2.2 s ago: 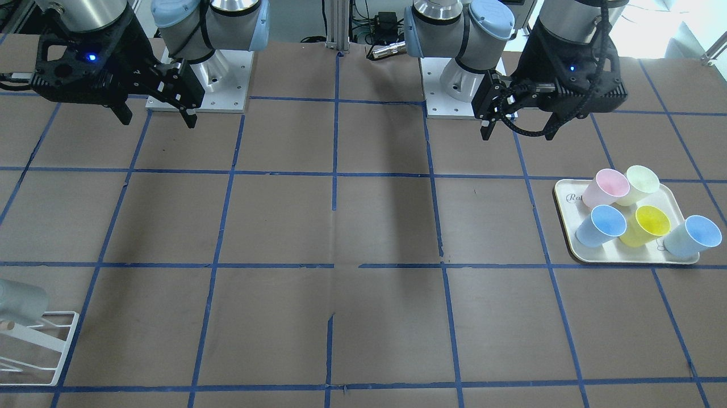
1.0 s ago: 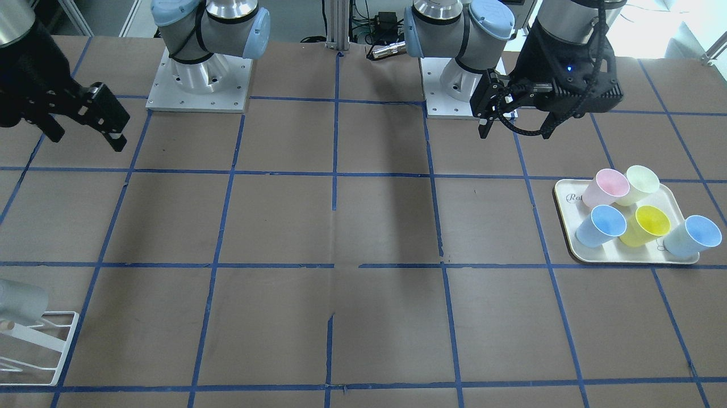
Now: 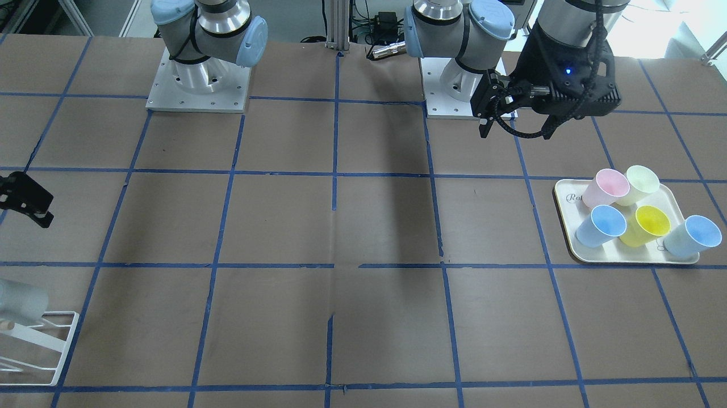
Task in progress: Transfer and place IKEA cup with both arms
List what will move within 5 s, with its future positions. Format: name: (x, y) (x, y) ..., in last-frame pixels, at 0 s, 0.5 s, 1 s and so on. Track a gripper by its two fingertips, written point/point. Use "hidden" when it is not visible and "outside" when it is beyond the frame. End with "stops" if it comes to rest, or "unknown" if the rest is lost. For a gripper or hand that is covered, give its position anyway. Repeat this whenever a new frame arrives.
light grey plastic cup: (17, 301) (17, 301) (17, 301) (17, 301) (17, 301) (17, 301) (18, 301) (19, 300) (12, 286) (3, 268) (59, 233)
robot's left gripper: (545, 137)/(491, 137) (543, 141)/(489, 141) (529, 147)/(478, 146) (521, 153)/(469, 151) (515, 148)/(462, 146) (515, 145)/(462, 143) (515, 144)/(462, 141) (515, 144)/(462, 142) (515, 143)/(461, 141) (514, 140)/(461, 137) (500, 130)/(447, 123)
robot's right gripper: (26, 244)/outside (21, 259)/outside (25, 273)/outside (26, 280)/outside (30, 286)/outside (29, 291)/outside (28, 294)/outside (21, 295)/outside (10, 294)/outside outside (10, 226)/outside

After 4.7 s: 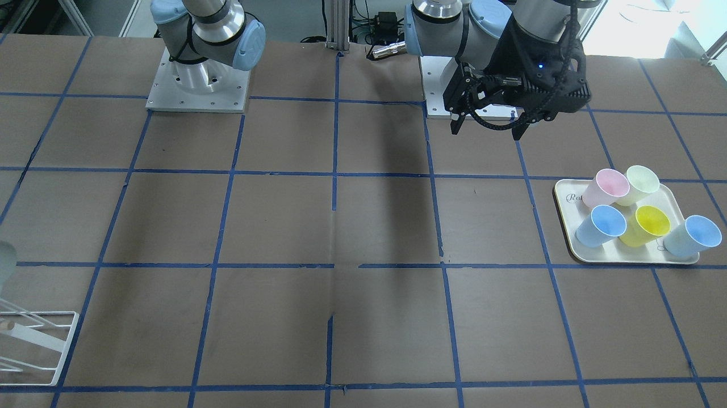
light grey plastic cup: (0, 261) (98, 215) (196, 169) (244, 147) (278, 130) (297, 116) (314, 103) (326, 94) stops
robot's left gripper: (511, 136)/(457, 132) (485, 126)/(434, 114) (424, 108)/(383, 76) (369, 100)/(347, 51) (363, 85)/(349, 29) (385, 93)/(383, 32) (373, 92)/(368, 27) (353, 85)/(344, 21) (349, 86)/(341, 33) (345, 88)/(339, 46) (340, 78)/(337, 64)
robot's right gripper: outside (64, 211)/(27, 222) (179, 159)/(166, 185) (249, 108)/(249, 148) (259, 113)/(264, 149) (276, 91)/(279, 130) (296, 81)/(298, 121) (304, 77)/(305, 117) stops

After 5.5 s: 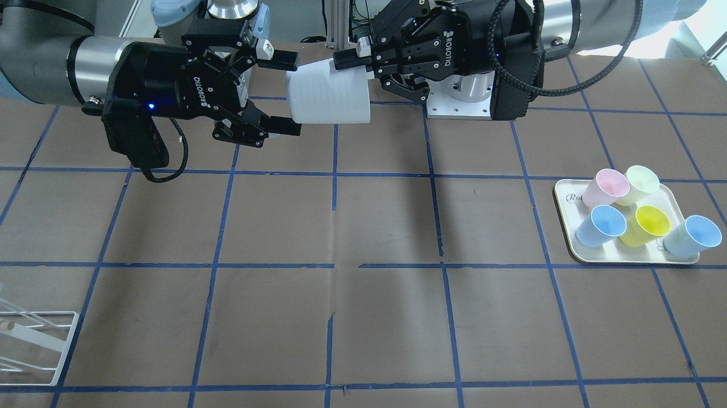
light grey plastic cup: (329, 92) (366, 133) (406, 172) (492, 173) (578, 173) (635, 173) (670, 173) (702, 174) (697, 183) (691, 191) (681, 194)
robot's left gripper: (340, 71)/(339, 69) (347, 86)/(346, 84) (396, 154)/(394, 153) (468, 181)/(466, 181) (559, 166)/(557, 166) (641, 146)/(639, 146) (676, 143)/(675, 142) (681, 159)/(680, 158) (677, 170)/(675, 169) (672, 177)/(670, 177) (659, 181)/(658, 181)
robot's right gripper: (295, 67)/(299, 124) (258, 90)/(263, 140) (199, 127)/(195, 160) (176, 131)/(148, 140) (167, 135)/(121, 129) (188, 133)/(137, 123) (197, 118)/(146, 111) (195, 116)/(142, 110) (192, 121)/(139, 115) stops

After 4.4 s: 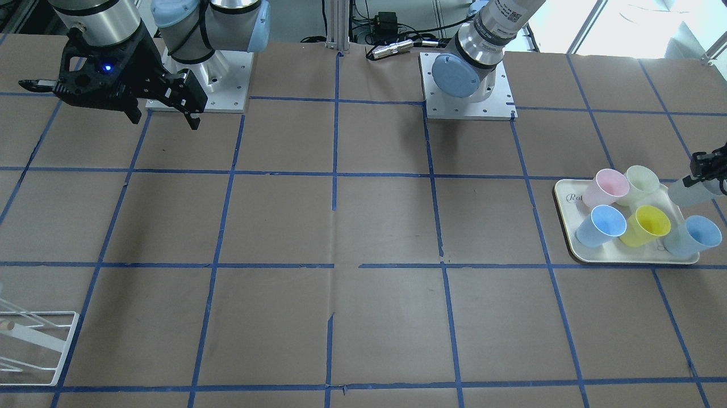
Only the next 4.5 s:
light grey plastic cup: (693, 190) (682, 193) (672, 196) stops
robot's left gripper: (673, 177)/(671, 176) (660, 180)/(659, 180) (656, 184)/(655, 184) (667, 184)/(655, 183) (704, 179)/(677, 175) (681, 176)/(641, 172) (591, 160)/(539, 156) (506, 125)/(452, 122) (507, 123)/(454, 124) (511, 125)/(457, 126)

